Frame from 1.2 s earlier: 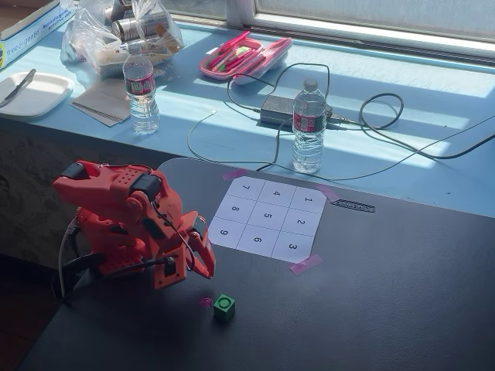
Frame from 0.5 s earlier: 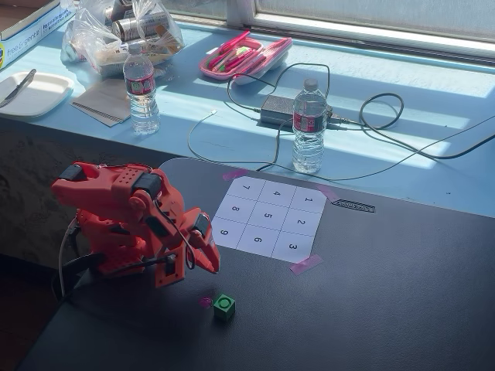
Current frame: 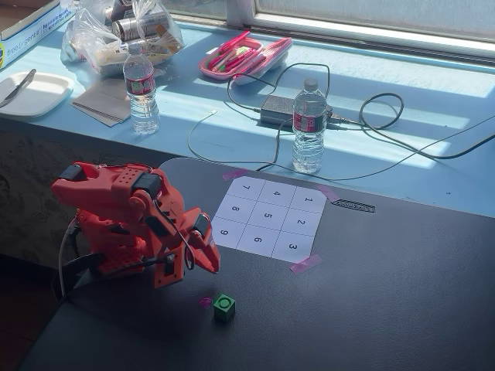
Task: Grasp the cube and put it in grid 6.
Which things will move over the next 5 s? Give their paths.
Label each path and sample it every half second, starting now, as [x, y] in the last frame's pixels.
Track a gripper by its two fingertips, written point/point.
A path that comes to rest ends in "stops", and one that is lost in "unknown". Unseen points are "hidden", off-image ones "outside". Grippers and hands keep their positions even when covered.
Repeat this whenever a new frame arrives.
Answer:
gripper: [215, 274]/[215, 274] [215, 274]/[215, 274] [214, 275]/[217, 274] [207, 276]/[215, 279] [212, 288]/[229, 299] [212, 303]/[230, 320] [216, 312]/[223, 317] [240, 283]/[248, 287] [265, 242]/[274, 244] [263, 222]/[272, 223] [252, 234]/[261, 235]

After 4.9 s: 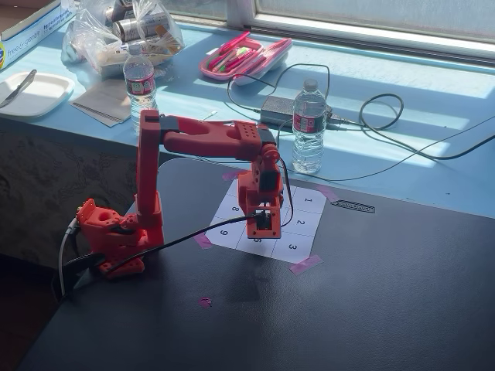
gripper: [254, 230]/[263, 231] [249, 238]/[265, 240] [258, 222]/[273, 223] [271, 230]/[271, 230] [244, 256]/[244, 256] [224, 268]/[224, 268] [214, 272]/[214, 272] [208, 273]/[208, 273] stops

